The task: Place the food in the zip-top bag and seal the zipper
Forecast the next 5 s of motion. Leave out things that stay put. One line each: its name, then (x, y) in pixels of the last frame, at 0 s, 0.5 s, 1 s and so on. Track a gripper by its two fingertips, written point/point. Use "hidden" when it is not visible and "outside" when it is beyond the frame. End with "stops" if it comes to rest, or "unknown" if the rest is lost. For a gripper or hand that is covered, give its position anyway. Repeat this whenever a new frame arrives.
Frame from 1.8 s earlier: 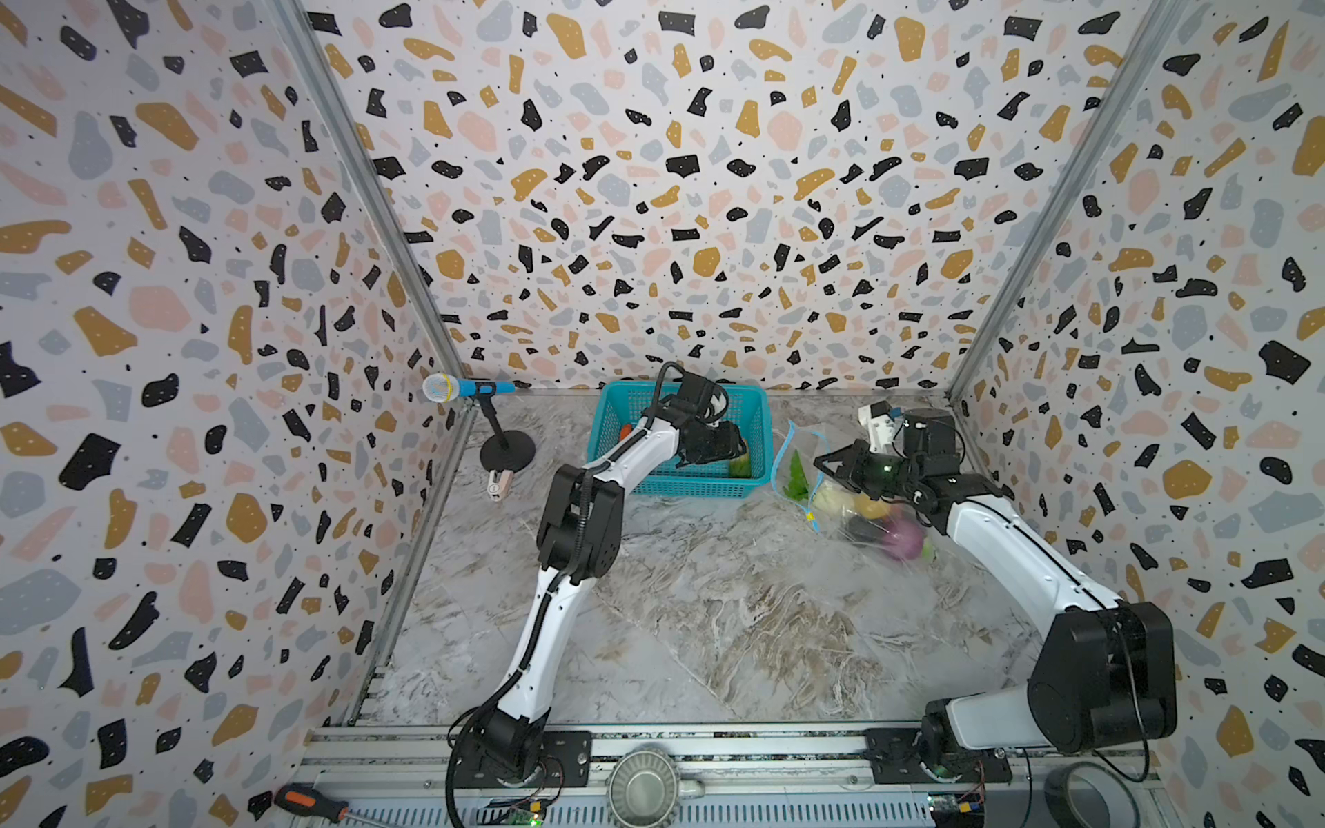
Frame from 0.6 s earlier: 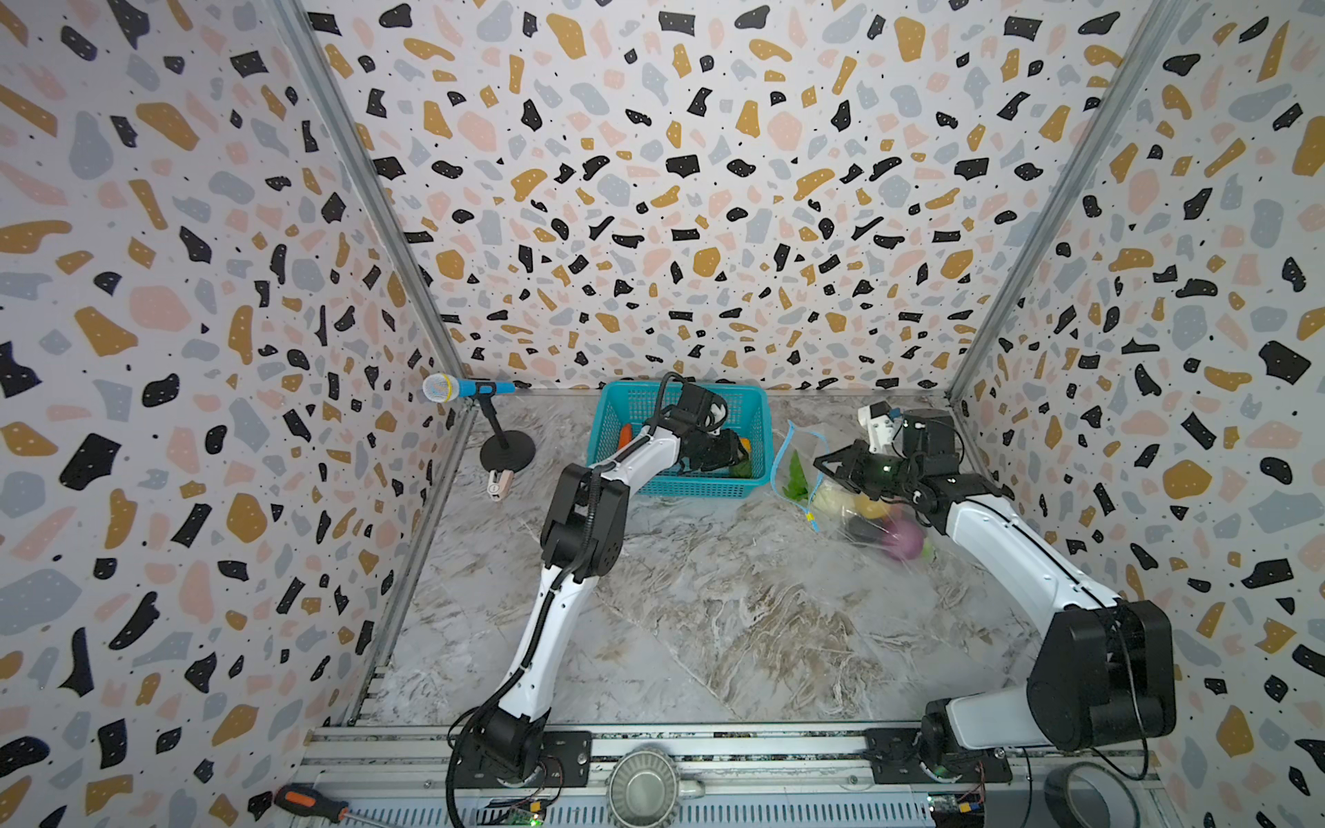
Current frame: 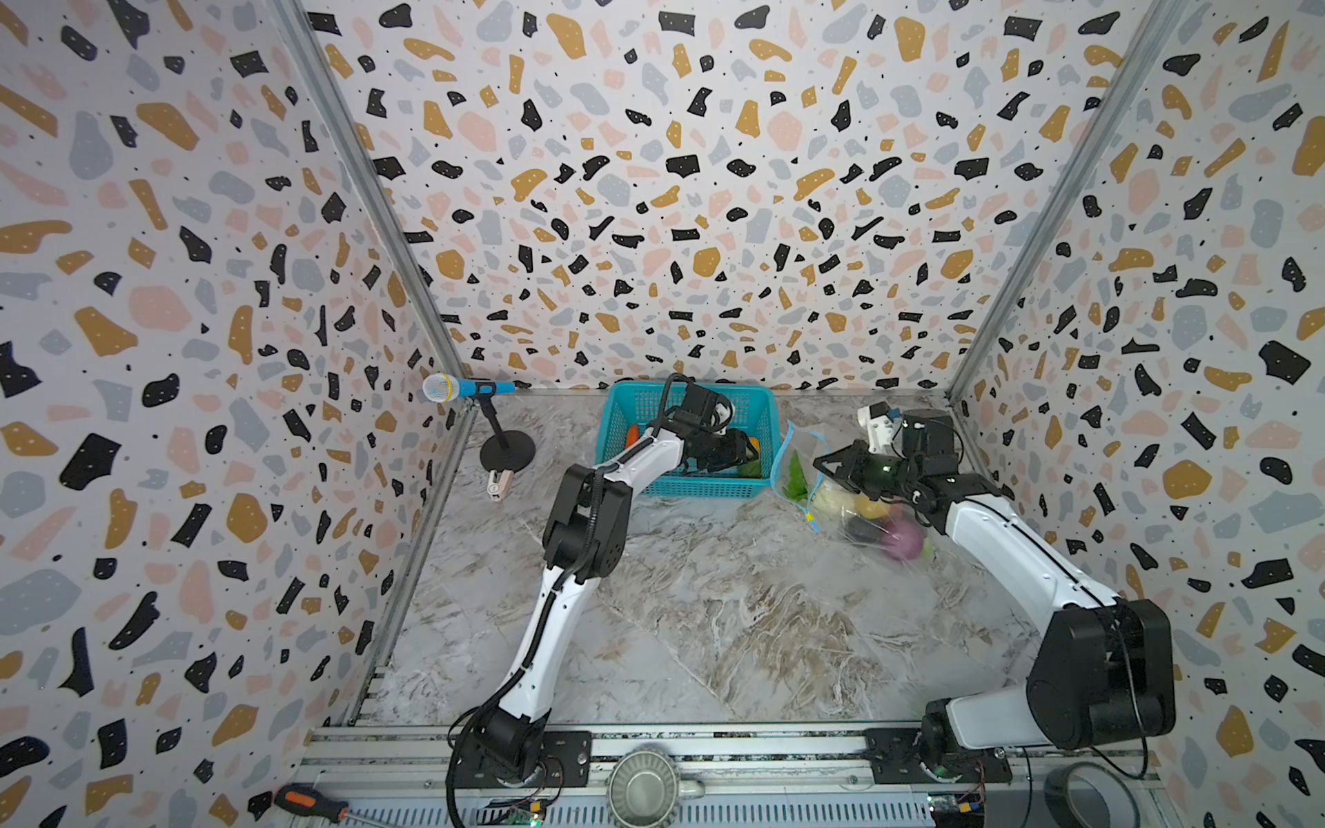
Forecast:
orange and green toy mango: (749, 457) (758, 457) (758, 460) (743, 457) (737, 457) (737, 457) (737, 457) (737, 457) (737, 445) (747, 441) (784, 458)
robot's left gripper: (741, 463)/(760, 458) (750, 464)/(766, 460) (747, 462)/(758, 460) (724, 455)/(735, 452) (717, 434)/(740, 433) (729, 431)/(759, 437) (729, 451)/(760, 458) (732, 457)/(750, 461) (737, 437)/(755, 441) (745, 437)/(764, 441) (782, 454)/(801, 459)

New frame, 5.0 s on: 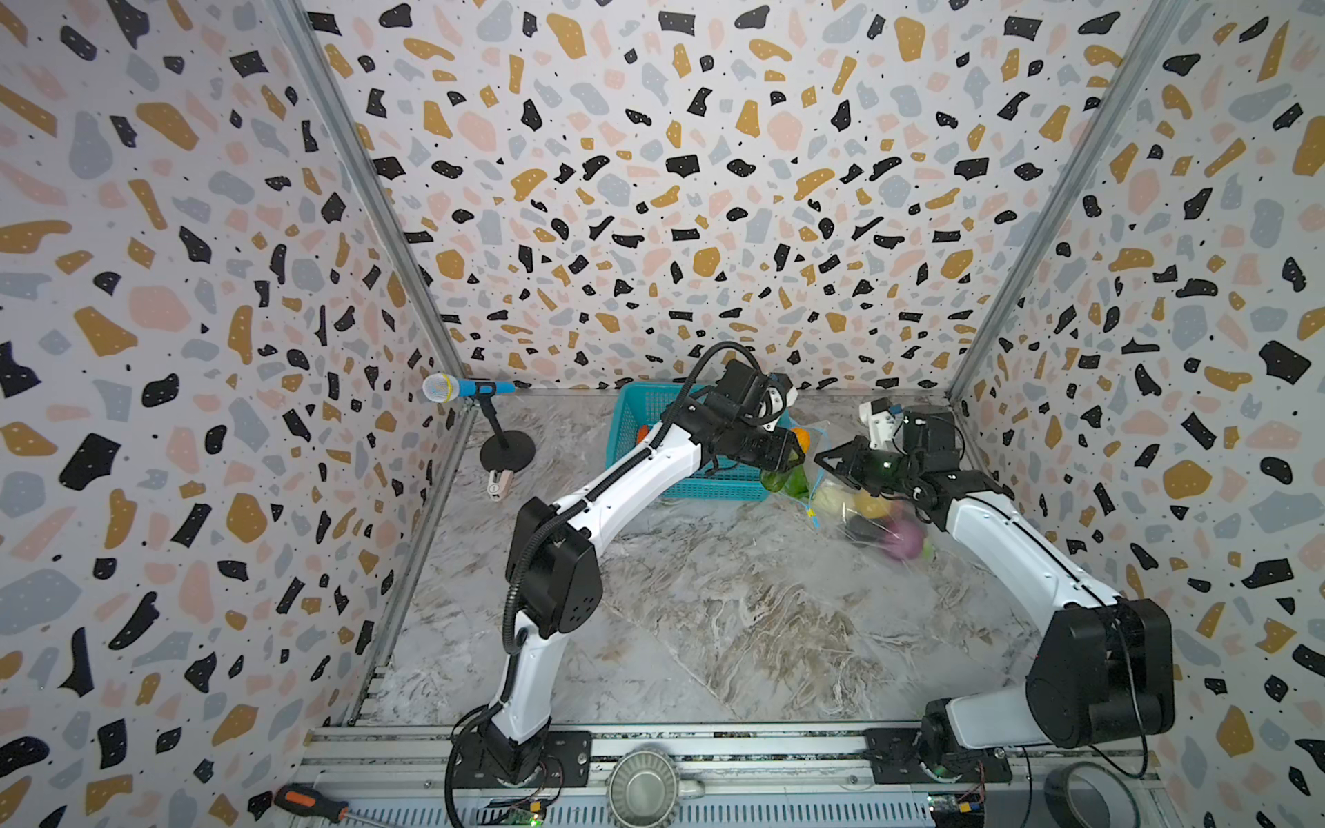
orange and green toy mango: (787, 460) (791, 465) (799, 463) (802, 462) (805, 465) (827, 490) (848, 511) stops
robot's left gripper: (784, 455)/(802, 459) (790, 462)/(808, 466) (799, 460)/(817, 462) (805, 457)/(822, 457) (805, 459)/(825, 459) (803, 460)/(827, 459) (793, 460)/(818, 461) (740, 438)/(768, 441) (665, 421)/(691, 424) (648, 439)/(669, 441) (641, 439)/(660, 442)

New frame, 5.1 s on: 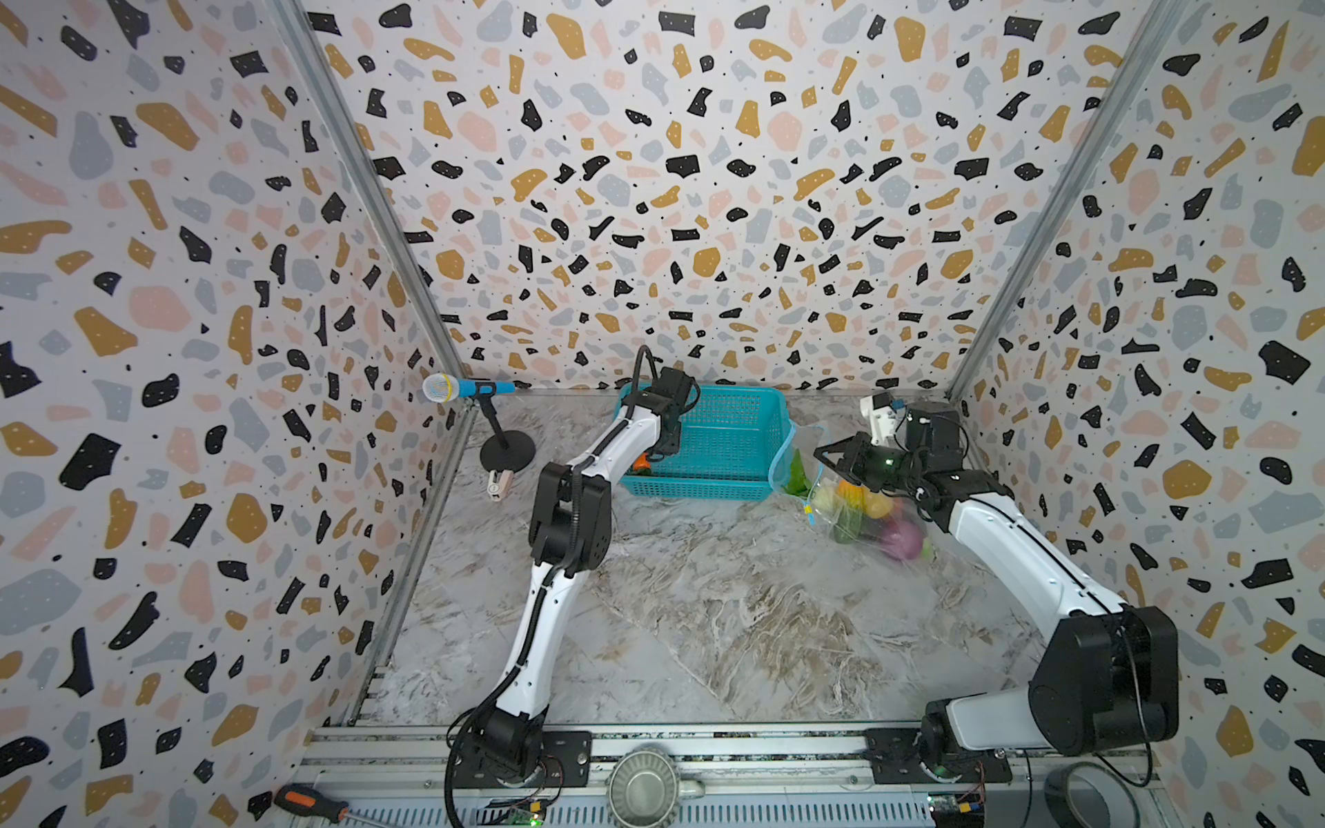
orange toy carrot: (642, 445) (644, 447) (658, 449) (663, 448) (666, 446) (669, 444) (680, 430) (693, 415) (747, 395) (777, 394) (791, 402)
robot's left gripper: (640, 442)/(659, 444) (636, 449)/(651, 451) (657, 448)/(669, 448) (669, 451)/(682, 450) (667, 449)/(686, 448) (671, 444)/(684, 443) (677, 442)/(689, 441) (694, 413)/(706, 411) (752, 395)/(763, 392) (777, 391)/(785, 387) (792, 398)/(800, 394)

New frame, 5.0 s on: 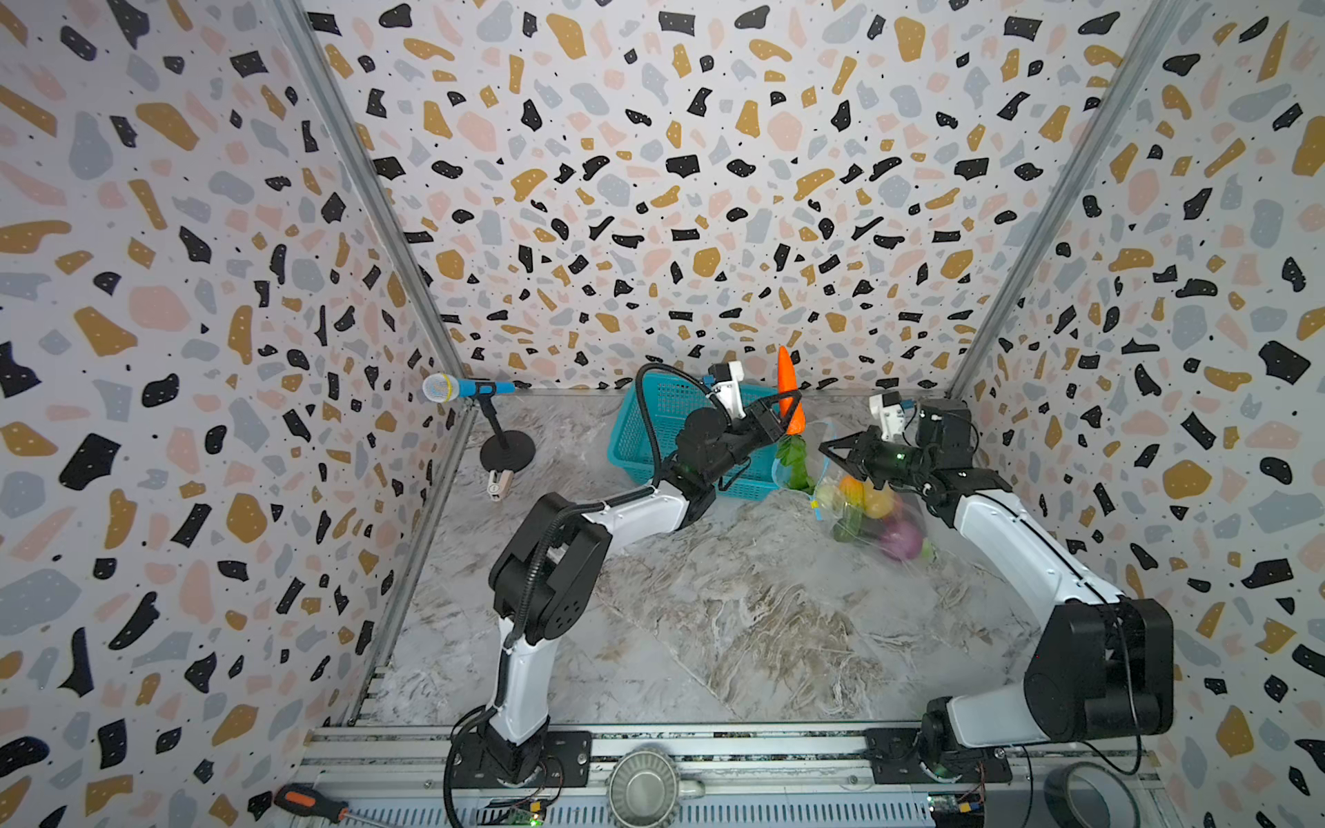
orange toy carrot: (791, 402) (799, 414) (801, 424) (805, 428) (802, 435) stops
robot's left gripper: (791, 397)/(799, 394) (802, 410)/(810, 407) (803, 420)/(811, 417) (807, 426)/(816, 423) (804, 435)/(816, 432) (802, 439)/(814, 436) (805, 446)/(819, 446) (804, 458)/(824, 461) (798, 448)/(820, 454) (793, 451)/(824, 465) (785, 447)/(817, 468)

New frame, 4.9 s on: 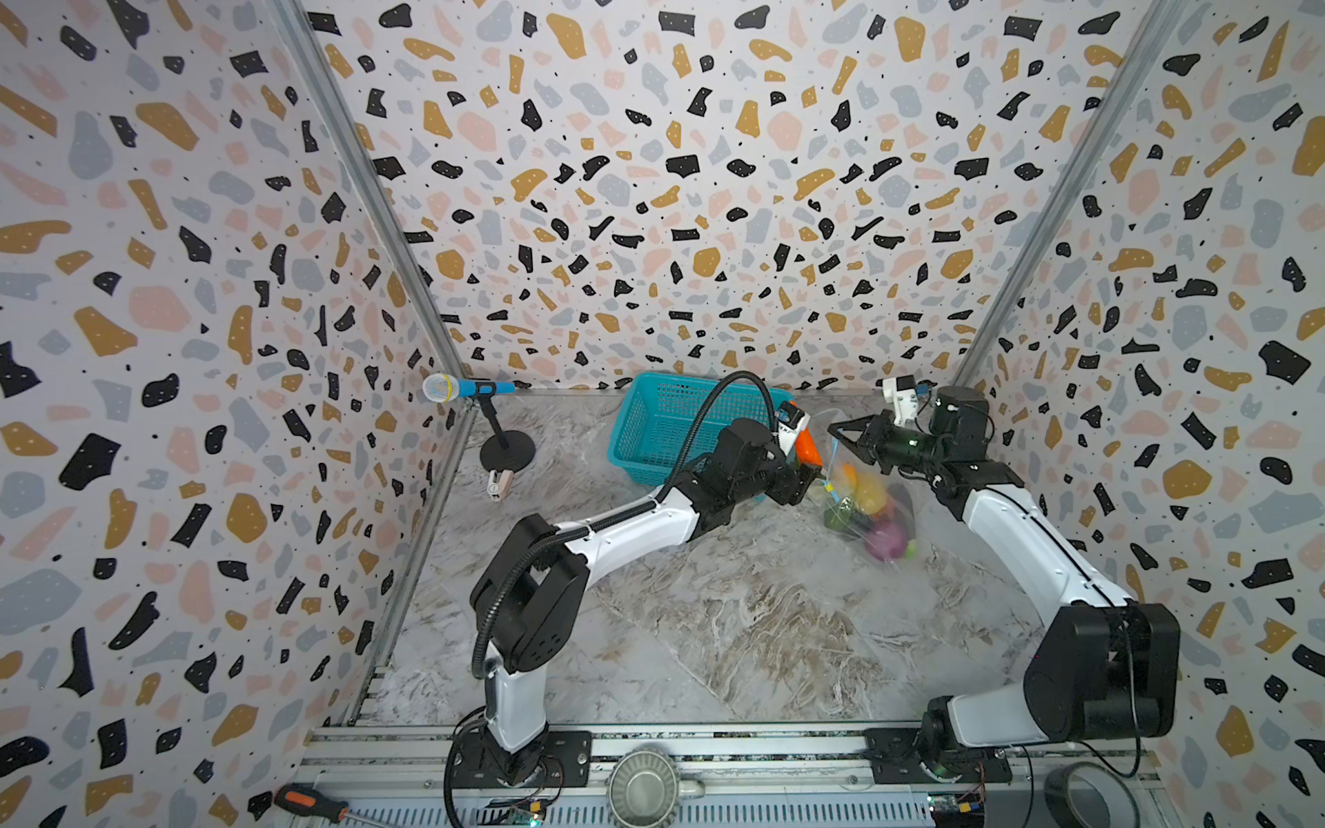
orange toy carrot: (805, 445) (805, 443) (805, 445) (805, 443) (807, 446) (807, 447) (807, 450) (812, 455) (822, 455) (834, 447) (832, 451)
robot's left gripper: (786, 447)/(818, 468) (762, 404)/(792, 419) (775, 395)/(799, 409) (779, 382)/(800, 395) (792, 395)/(804, 402) (801, 400)/(806, 403) (799, 410)/(802, 412) (808, 418)/(811, 419) (828, 426)/(834, 429) (822, 415)/(843, 428) (767, 401)/(805, 416)
robot's right gripper: (831, 427)/(831, 427) (831, 427)/(832, 427) (833, 428)/(833, 428) (834, 429)/(834, 429) (834, 428)/(834, 428) (834, 428)/(835, 428) (835, 428)/(835, 428) (836, 428)/(836, 428) (836, 427)/(836, 428) (848, 414)/(848, 414) (850, 409)/(850, 409)

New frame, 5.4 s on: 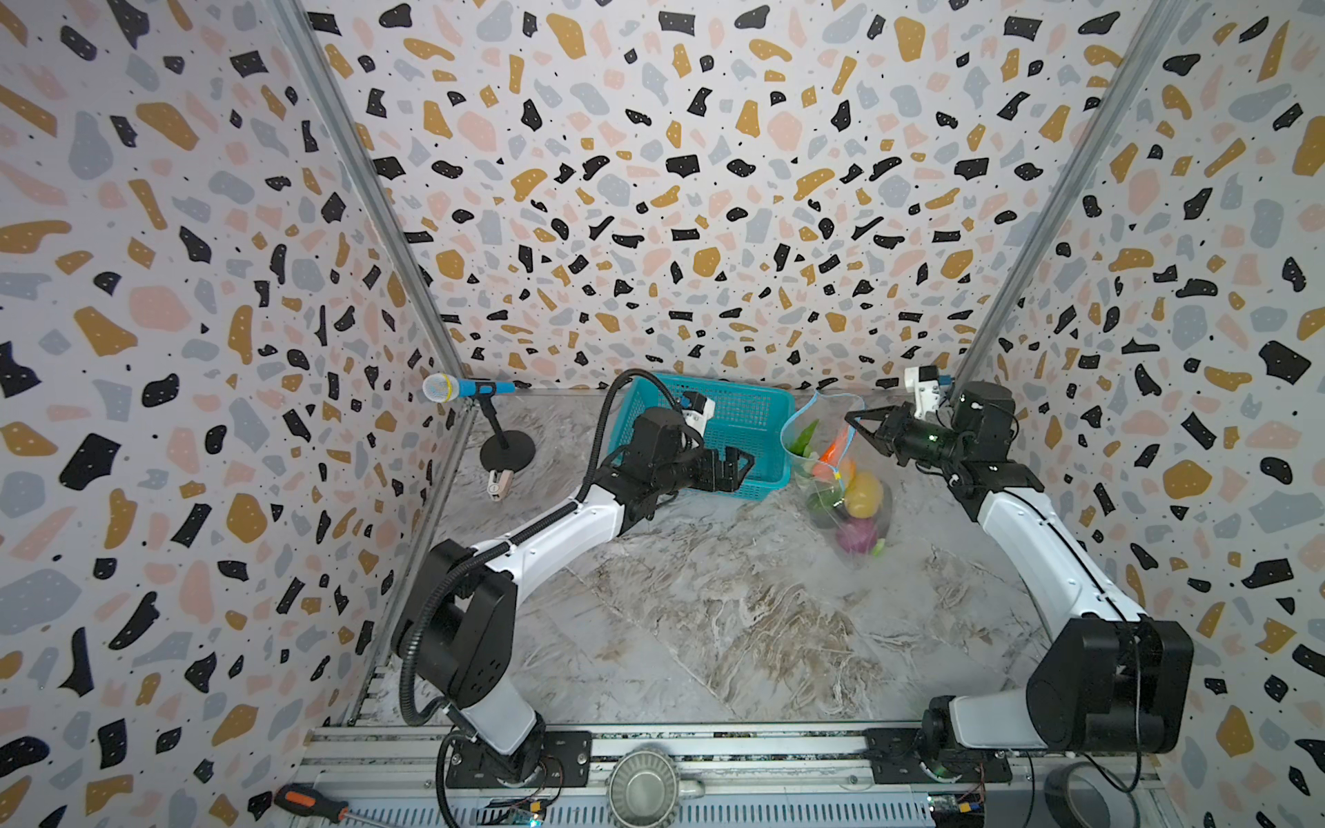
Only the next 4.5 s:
clear zip-top bag: (841, 478) (837, 478) (836, 478) (836, 478) (836, 479) (836, 481) (835, 482) (824, 479) (806, 472) (787, 465)
orange and green toy mango: (832, 489) (831, 489) (830, 489) (830, 489) (831, 489) (832, 490) (831, 491) (821, 492) (803, 494) (785, 496)
orange toy carrot: (830, 453) (827, 457) (826, 457) (826, 457) (825, 459) (822, 462) (819, 464) (811, 465) (798, 468) (786, 471)
purple toy onion: (857, 534) (857, 534) (857, 534) (857, 534) (857, 534) (857, 534) (857, 534) (844, 533) (820, 531) (795, 528)
yellow toy potato: (863, 493) (862, 495) (861, 495) (861, 495) (861, 496) (861, 497) (861, 497) (849, 495) (827, 491) (805, 487)
green and white toy cabbage: (814, 462) (810, 463) (809, 464) (809, 464) (808, 465) (806, 467) (803, 468) (793, 469) (779, 470) (764, 472)
dark toy eggplant: (832, 513) (831, 513) (830, 513) (830, 513) (830, 514) (830, 517) (830, 517) (819, 516) (797, 514) (776, 512)
robot's left gripper: (709, 454)/(751, 460) (707, 490)/(746, 489) (724, 469)/(759, 465) (734, 457)/(766, 451) (729, 457)/(756, 453) (772, 414)/(790, 412) (772, 445)/(780, 444) (781, 435)/(782, 435) (793, 425)/(793, 425) (778, 423)/(778, 423)

